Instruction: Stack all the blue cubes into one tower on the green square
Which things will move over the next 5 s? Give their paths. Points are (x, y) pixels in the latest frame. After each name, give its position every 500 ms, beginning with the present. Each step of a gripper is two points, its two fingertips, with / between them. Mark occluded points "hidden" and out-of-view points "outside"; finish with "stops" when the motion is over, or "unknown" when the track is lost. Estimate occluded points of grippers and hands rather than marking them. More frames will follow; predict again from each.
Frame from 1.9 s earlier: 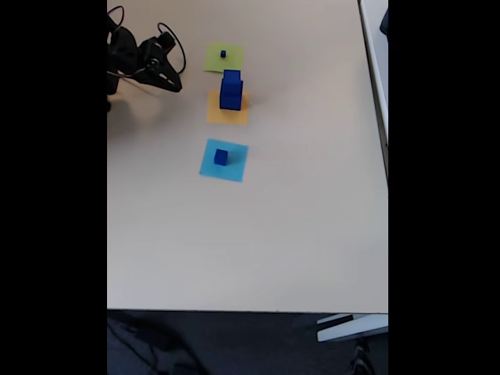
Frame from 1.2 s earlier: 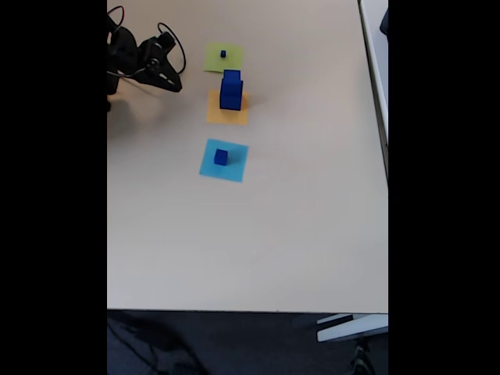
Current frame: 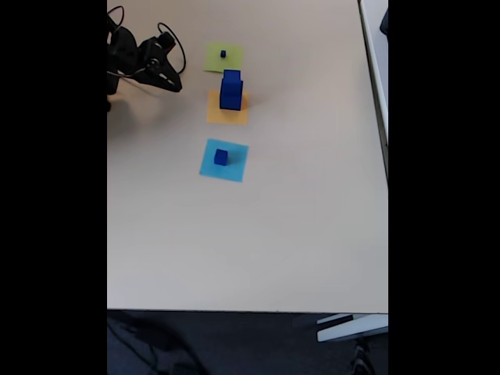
gripper: (178, 93)/(178, 93) (178, 93)/(178, 93) (178, 93)/(178, 93) (178, 93)/(178, 93) (178, 93)/(178, 93) (184, 85)/(184, 85) (187, 79)/(187, 79) (209, 68)/(209, 68) (215, 57)/(215, 57) (218, 60)/(218, 61) (223, 68)/(223, 68)

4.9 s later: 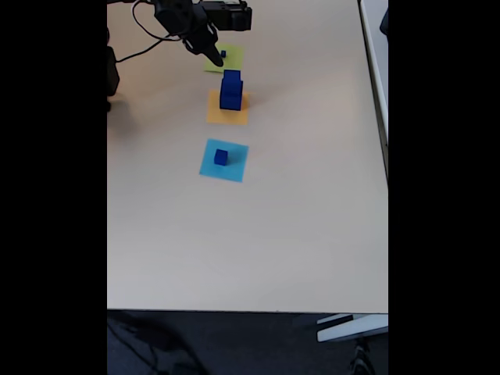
gripper: (223, 65)/(223, 65) (226, 71)/(226, 71) (228, 42)/(228, 42) (227, 24)/(227, 24) (233, 29)/(233, 29) (224, 32)/(224, 33) (223, 36)/(223, 36) (224, 37)/(222, 49) (225, 46)/(224, 60) (225, 51)/(223, 64) (224, 52)/(222, 64)

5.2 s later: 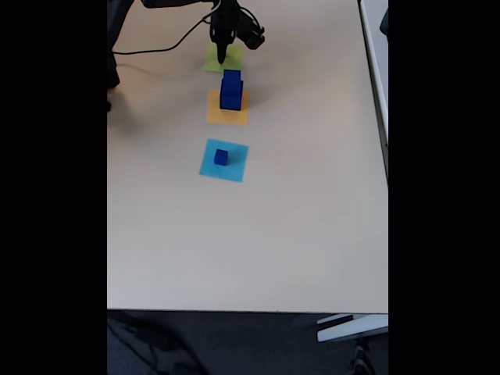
tiny blue cube: (223, 54) (224, 53) (224, 52) (230, 38) (239, 47) (237, 61) (234, 68) (232, 72) stops
gripper: (223, 53)/(222, 63) (223, 52)/(223, 55) (224, 52)/(224, 54) (231, 41)/(231, 43) (240, 45)/(240, 47) (235, 60)/(235, 62) (234, 69)/(234, 71) (230, 72)/(230, 74) (229, 74)/(229, 75) (229, 74)/(229, 77) (237, 69)/(237, 74)

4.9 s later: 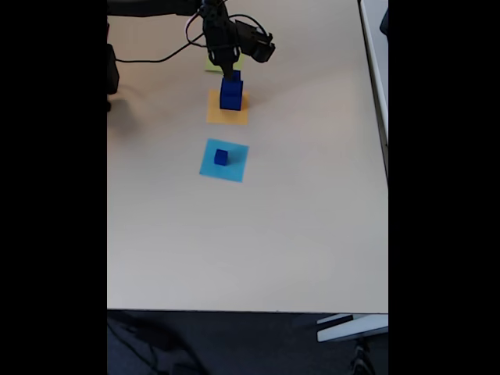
small blue cube: (221, 157) (221, 157) (221, 157) (221, 157) (221, 157) (221, 157) (221, 157) (221, 155) (220, 146) (224, 125) (234, 83)
gripper: (230, 73)/(231, 78) (256, 46)/(258, 53) (247, 87)/(250, 100) (237, 113)/(238, 126) (230, 135)/(230, 150) (229, 142)/(227, 157) (227, 147)/(224, 162) (225, 149)/(223, 159) (224, 148)/(223, 155) (223, 131)/(222, 138) (239, 78)/(238, 84)

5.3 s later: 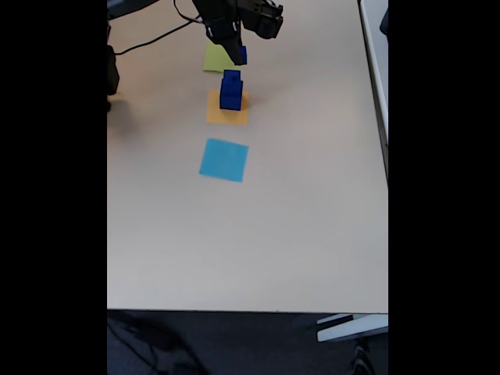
small blue cube: (240, 55) (236, 36) (231, 32) (226, 43) (224, 48) (223, 52) (223, 54) stops
gripper: (242, 54)/(242, 61) (242, 20)/(242, 27) (233, 34)/(232, 40) (229, 45)/(228, 51) (233, 50)/(231, 55) (225, 53)/(224, 58) (226, 54)/(224, 61) (230, 53)/(229, 61) (234, 54)/(233, 65) (252, 48)/(254, 60) (266, 45)/(269, 57)

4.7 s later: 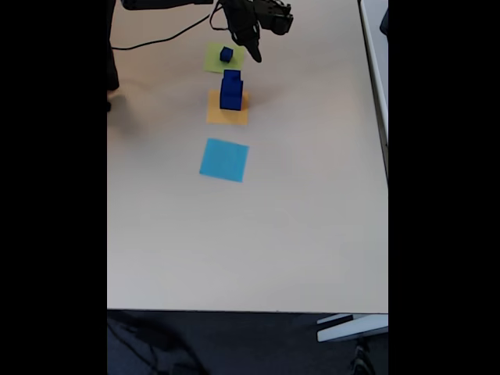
tiny blue cube: (232, 75) (232, 75) (232, 75) (232, 75) (232, 75) (232, 75) (232, 75) (233, 75) (233, 71) (232, 55) (232, 37)
gripper: (259, 48)/(260, 59) (265, 46)/(268, 58) (258, 55)/(260, 65) (249, 57)/(252, 66) (241, 66)/(243, 75) (238, 69)/(240, 77) (236, 70)/(238, 77) (235, 71)/(236, 76) (234, 71)/(234, 72) (239, 59)/(240, 60) (236, 37)/(236, 39)

